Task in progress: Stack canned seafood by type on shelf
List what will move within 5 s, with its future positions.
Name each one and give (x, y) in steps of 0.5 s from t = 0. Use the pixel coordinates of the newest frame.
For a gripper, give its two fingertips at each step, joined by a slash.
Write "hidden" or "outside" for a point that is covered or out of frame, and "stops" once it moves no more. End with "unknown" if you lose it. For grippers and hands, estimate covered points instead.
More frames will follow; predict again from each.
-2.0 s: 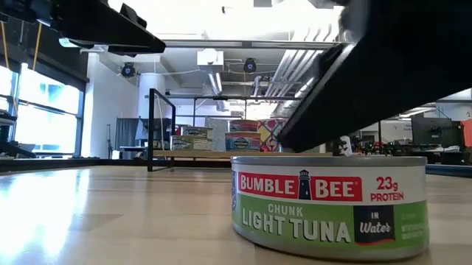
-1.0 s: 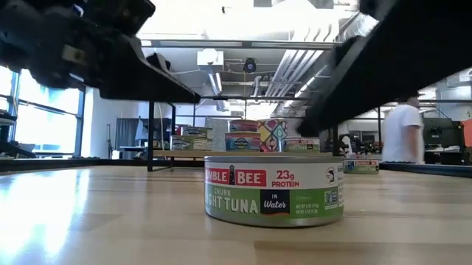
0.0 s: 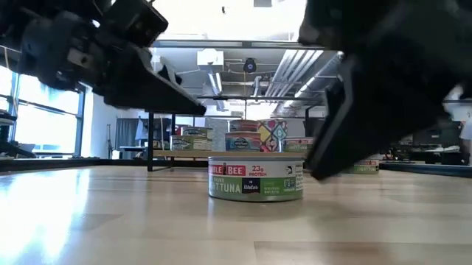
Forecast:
green and white tuna can: (256, 179) (256, 179) (256, 179) (258, 176) (260, 173) (251, 174) (242, 172) (234, 170) (227, 172) (221, 174) (206, 157)
robot's left gripper: (203, 112)/(195, 110) (201, 165)/(193, 166) (220, 173)/(213, 175) (222, 171)/(217, 174) (201, 164)/(196, 167) (199, 165)/(194, 169) (211, 145)/(208, 145) (211, 149)/(211, 149) (206, 158)/(206, 158) (206, 158)/(206, 158) (206, 163)/(206, 163)
robot's right gripper: (317, 175)/(310, 164) (293, 199)/(296, 194) (260, 190)/(264, 179) (249, 186)/(264, 181) (268, 186)/(285, 182) (265, 199)/(275, 193) (255, 185)/(266, 178) (246, 177)/(260, 173) (236, 152)/(257, 163) (228, 121)/(250, 144) (241, 123)/(255, 137)

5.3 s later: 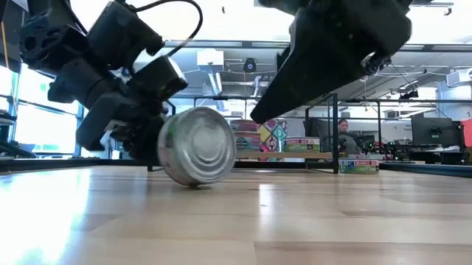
green and white tuna can: (197, 146) (206, 148) (216, 149) (222, 161) (228, 177) (228, 183) (206, 161) (198, 148) (208, 148) (214, 148) (214, 148)
robot's left gripper: (199, 173)/(199, 173) (202, 170)/(202, 170) (171, 163)/(171, 163) (139, 150)/(139, 150) (139, 126)/(139, 126) (171, 145)/(171, 145) (184, 184)/(184, 184) (182, 180)/(182, 180) (191, 169)/(191, 169) (162, 137)/(162, 137) (154, 128)/(154, 128)
robot's right gripper: (253, 120)/(253, 118) (227, 105)/(215, 98) (227, 122)/(202, 112) (233, 146)/(233, 146) (233, 101)/(233, 101) (299, 183)/(300, 182) (245, 154)/(251, 155) (200, 100)/(209, 104) (186, 100)/(194, 104) (195, 78)/(203, 83) (234, 106)/(254, 117)

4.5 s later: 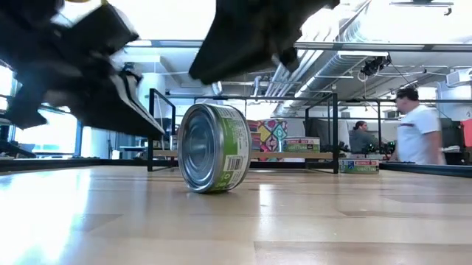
green and white tuna can: (214, 148) (214, 148) (207, 148) (198, 149) (203, 148) (212, 148) (217, 148) (231, 148) (250, 146) (260, 146) (242, 146)
robot's left gripper: (162, 137)/(162, 137) (154, 128)/(154, 128) (173, 115)/(173, 115) (148, 117)/(144, 119) (171, 134)/(163, 140) (166, 88)/(152, 89) (184, 145)/(167, 155) (213, 161)/(193, 176) (233, 137)/(213, 147) (243, 97)/(220, 103) (229, 128)/(213, 128)
robot's right gripper: (195, 78)/(203, 83) (234, 106)/(254, 117) (257, 134)/(283, 137) (278, 151)/(289, 145) (226, 126)/(252, 132) (301, 158)/(321, 154) (289, 148)/(309, 149) (296, 142)/(313, 145) (245, 92)/(268, 109) (263, 124)/(284, 133) (281, 143)/(296, 144)

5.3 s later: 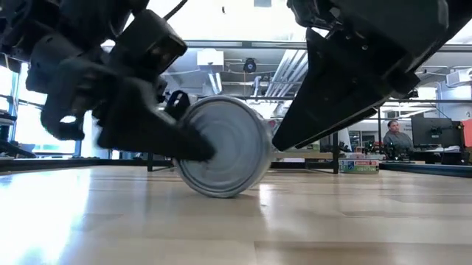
green and white tuna can: (223, 146) (192, 146) (186, 116) (197, 123) (228, 130) (216, 40) (201, 35) (185, 86) (168, 136) (177, 135) (185, 128)
robot's left gripper: (224, 150)/(203, 158) (199, 182)/(184, 191) (191, 148)/(180, 151) (188, 150)/(178, 154) (176, 159)/(152, 165) (191, 89)/(172, 77) (205, 26)/(185, 4) (195, 17)/(184, 7) (160, 141)/(151, 147) (169, 141)/(161, 148) (176, 135)/(168, 141)
robot's right gripper: (279, 144)/(295, 144) (281, 135)/(298, 136) (207, 88)/(231, 91) (189, 92)/(200, 94) (244, 120)/(255, 122) (250, 22)/(256, 37) outside outside (230, 15)/(246, 25) (181, 85)/(193, 86) (171, 106)/(181, 104)

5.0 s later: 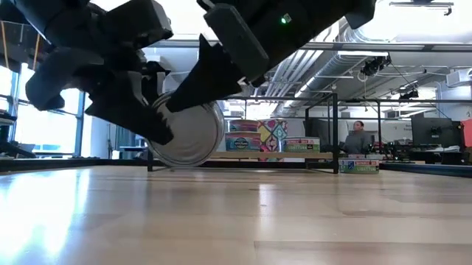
green and white tuna can: (185, 128) (211, 124) (241, 110) (267, 100) (282, 115) (296, 131) (297, 132) (297, 132) (297, 132) (296, 133) (289, 134)
robot's left gripper: (176, 135)/(168, 141) (176, 137)/(167, 143) (147, 170)/(136, 180) (155, 156)/(143, 163) (159, 151)/(148, 158) (159, 151)/(148, 158) (159, 151)/(148, 158) (168, 133)/(159, 139) (182, 125)/(176, 132) (182, 142)/(179, 152) (181, 141)/(179, 150)
robot's right gripper: (171, 106)/(181, 104) (175, 108)/(181, 107) (246, 76)/(250, 70) (267, 102)/(269, 97) (289, 126)/(289, 120) (286, 129)/(287, 122) (276, 119)/(278, 111) (287, 76)/(289, 75) (292, 109)/(292, 109) (292, 129)/(292, 129) (282, 129)/(282, 129)

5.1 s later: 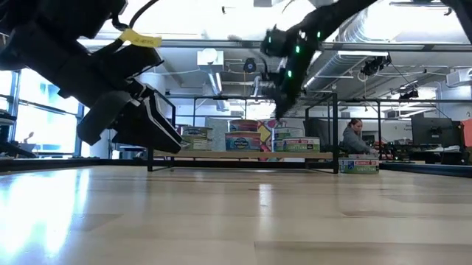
blue and pink Wild Planet can: hidden hidden hidden hidden hidden hidden (261, 166) (257, 166) (252, 166) (218, 169) (219, 151)
robot's left gripper: (180, 141)/(178, 150) (176, 137)/(174, 146) (179, 127)/(176, 135) (184, 110)/(178, 115) (184, 108)/(178, 114) (182, 108)/(175, 113) (188, 96)/(182, 98) (244, 105)/(243, 103) (245, 151)/(245, 151) (221, 131)/(221, 131) (224, 154)/(224, 154)
robot's right gripper: (278, 121)/(278, 121) (288, 74)/(288, 74) (443, 66)/(443, 66) outside (460, 120)/(460, 120) (461, 161)/(461, 161) (266, 98)/(266, 98) (318, 142)/(318, 142) (305, 163)/(305, 163) (282, 135)/(282, 135) (281, 133)/(281, 133)

